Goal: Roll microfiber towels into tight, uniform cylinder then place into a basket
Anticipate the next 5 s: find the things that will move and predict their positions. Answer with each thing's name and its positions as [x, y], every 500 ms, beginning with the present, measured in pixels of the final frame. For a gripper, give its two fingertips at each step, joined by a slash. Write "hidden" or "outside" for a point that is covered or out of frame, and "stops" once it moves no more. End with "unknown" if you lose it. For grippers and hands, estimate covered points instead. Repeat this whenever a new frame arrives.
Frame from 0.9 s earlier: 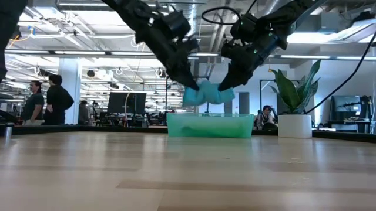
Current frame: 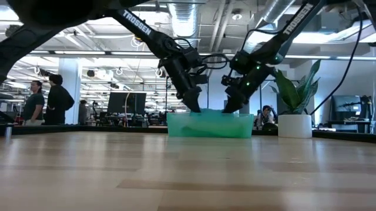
robot's left gripper: [199, 112]/[199, 112] [196, 113]/[197, 114] [198, 98]/[200, 98] [201, 93]/[202, 92] [203, 85]/[203, 83] [175, 67]/[175, 65] [114, 32]/[112, 27] [85, 30]/[80, 24] [80, 32]/[74, 28] [77, 8]/[72, 3] [78, 29]/[73, 26]
robot's right gripper: [220, 115]/[221, 115] [222, 120]/[222, 120] [224, 121]/[225, 121] [226, 117]/[231, 116] [237, 88]/[239, 92] [249, 49]/[244, 61] [273, 14]/[264, 28] [290, 30]/[277, 43] [288, 51]/[277, 62] [282, 75]/[277, 83] [288, 94]/[284, 101]

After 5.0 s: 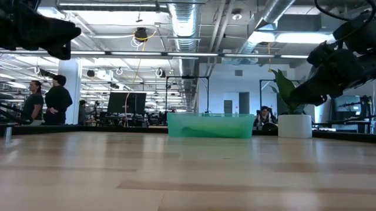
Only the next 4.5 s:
robot's left gripper: [78, 29]/[73, 26] [84, 36]/[80, 32] stops
robot's right gripper: [288, 94]/[284, 101] [289, 97]/[285, 105] [283, 82]/[278, 91] stops

